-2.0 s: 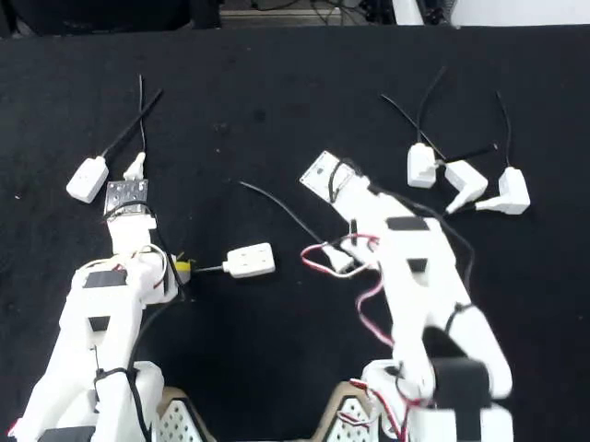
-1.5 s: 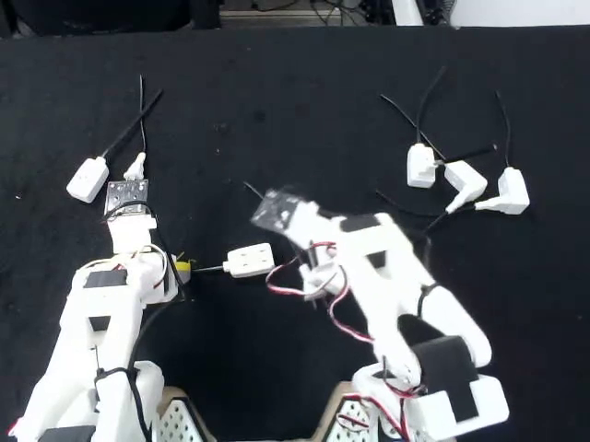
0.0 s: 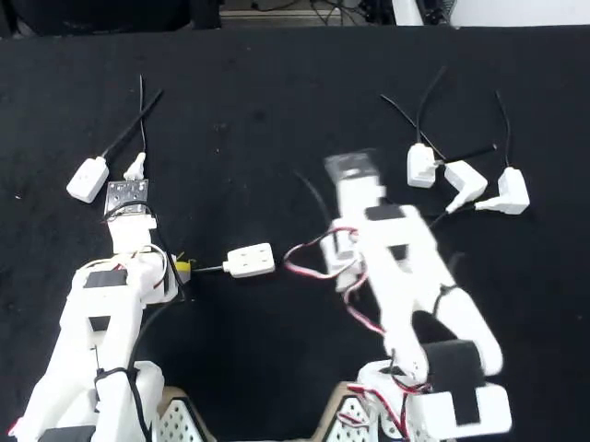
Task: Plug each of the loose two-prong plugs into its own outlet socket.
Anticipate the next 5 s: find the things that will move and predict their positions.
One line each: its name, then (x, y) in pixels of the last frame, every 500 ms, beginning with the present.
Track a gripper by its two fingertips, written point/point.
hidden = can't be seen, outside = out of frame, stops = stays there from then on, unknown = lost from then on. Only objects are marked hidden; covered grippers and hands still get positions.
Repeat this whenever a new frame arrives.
white two-prong plug with black cord: (343, 260) (346, 278) (337, 275) (323, 274) (311, 275) (311, 275) (311, 275) (311, 275) (311, 274) (334, 287) (328, 285)
left gripper: (189, 265)/(147, 267) (189, 265)/(147, 267) (189, 265)/(147, 267) (189, 264)/(147, 266) (189, 262)/(147, 264) (186, 260)/(145, 263) (182, 259)/(140, 262) (179, 258)/(137, 261) stops
right gripper: (337, 279)/(359, 271) (336, 293)/(358, 285) (331, 299)/(350, 283) (322, 306)/(339, 280) (316, 309)/(326, 277) (320, 305)/(314, 276) (324, 301)/(303, 279) (324, 297)/(301, 281) (322, 296)/(301, 283) (326, 306)/(315, 286) (319, 303)/(312, 282)

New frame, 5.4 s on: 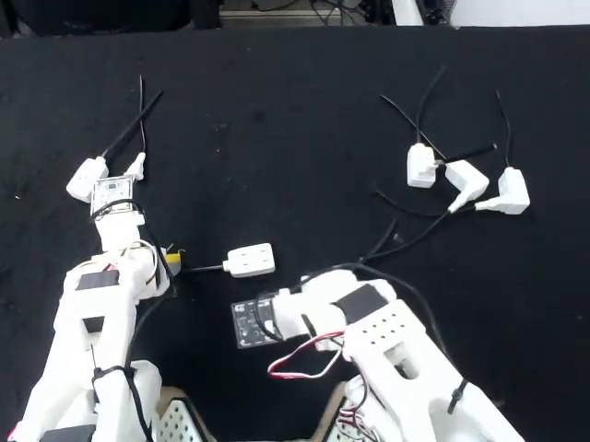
white two-prong plug with black cord: (323, 283) (318, 278) (330, 287) (323, 285) (320, 284) (327, 293) hidden (327, 312) (327, 311) (329, 316) (333, 327)
right gripper: (313, 300)/(309, 278) (309, 293)/(304, 271) (322, 307)/(315, 285) (315, 304)/(309, 282) (310, 301)/(307, 280) (315, 313)/(318, 292) (312, 324)/(320, 304) (314, 326)/(320, 305) (314, 325)/(320, 304) (316, 329)/(321, 308) (318, 338)/(324, 317)

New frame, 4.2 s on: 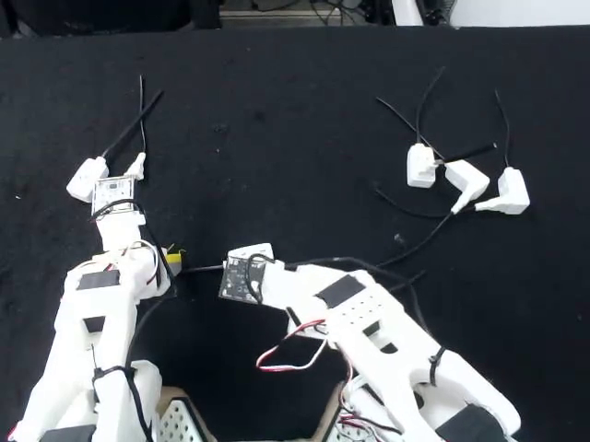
white two-prong plug with black cord: (327, 310) (331, 321) (334, 331) (336, 339) hidden hidden hidden hidden hidden hidden hidden
right gripper: (314, 324)/(320, 303) (317, 333)/(323, 312) (319, 341)/(325, 320) (321, 348)/(327, 327) (321, 347)/(325, 326) (319, 338)/(324, 317) (314, 327)/(323, 306) stops

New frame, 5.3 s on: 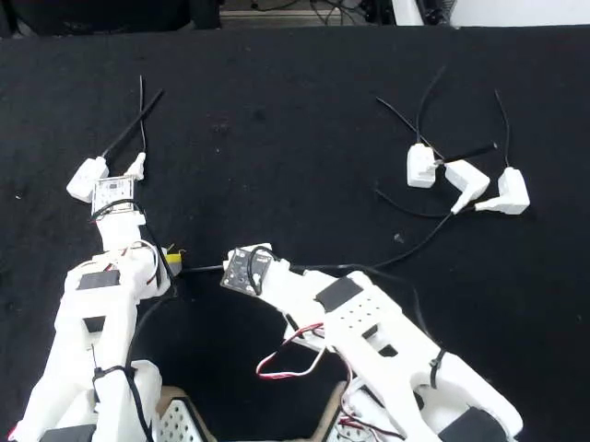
left gripper: (179, 256)/(137, 260) (179, 256)/(137, 260) (179, 256)/(137, 260) (179, 256)/(137, 260) (180, 257)/(136, 259) (192, 250)/(144, 253) (203, 244)/(151, 247) (204, 243)/(151, 245) (205, 245)/(152, 246) (193, 243)/(140, 247) (189, 242)/(136, 248)
right gripper: (309, 329)/(317, 308) (307, 328)/(315, 308) (308, 334)/(316, 314) (294, 327)/(302, 306) (253, 321)/(261, 300) (240, 314)/(251, 294) (228, 307)/(240, 287) (225, 302)/(237, 283) (225, 302)/(237, 283) (249, 282)/(266, 266) (258, 261)/(277, 249)

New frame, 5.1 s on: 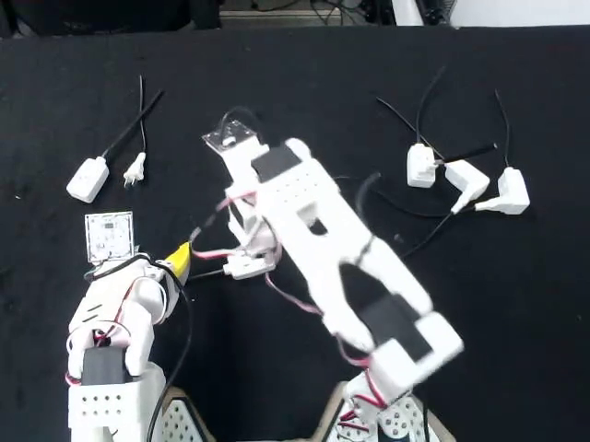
white two-prong plug with black cord: (267, 250) (265, 246) (266, 245) (267, 245) (267, 244) (266, 243) (268, 244) (271, 247) (276, 249) (299, 278) hidden
right gripper: (257, 259)/(277, 247) (255, 254)/(274, 242) (255, 252)/(275, 241) (257, 251)/(276, 241) (257, 251)/(276, 240) (256, 249)/(275, 239) (258, 251)/(277, 240) (262, 255)/(280, 242) (266, 258)/(284, 244) (295, 287)/(313, 274) (331, 301)/(349, 288)

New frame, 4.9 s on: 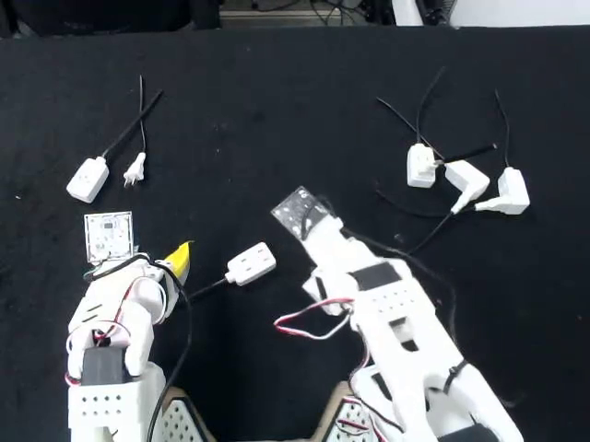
left gripper: (189, 242)/(136, 248) (189, 242)/(136, 248) (189, 242)/(136, 248) (189, 242)/(136, 248) (189, 242)/(136, 248) (189, 242)/(136, 248) (189, 242)/(136, 248) (189, 242)/(136, 248) (192, 243)/(139, 248) (203, 245)/(150, 247) (203, 244)/(151, 246)
right gripper: (330, 300)/(348, 286) (337, 308)/(356, 296) (339, 312)/(357, 299) (339, 314)/(358, 301) (338, 310)/(357, 297) (336, 306)/(355, 293) (327, 306)/(346, 292) (290, 299)/(307, 284) (236, 302)/(250, 284) (210, 280)/(222, 262) (206, 273)/(210, 254)

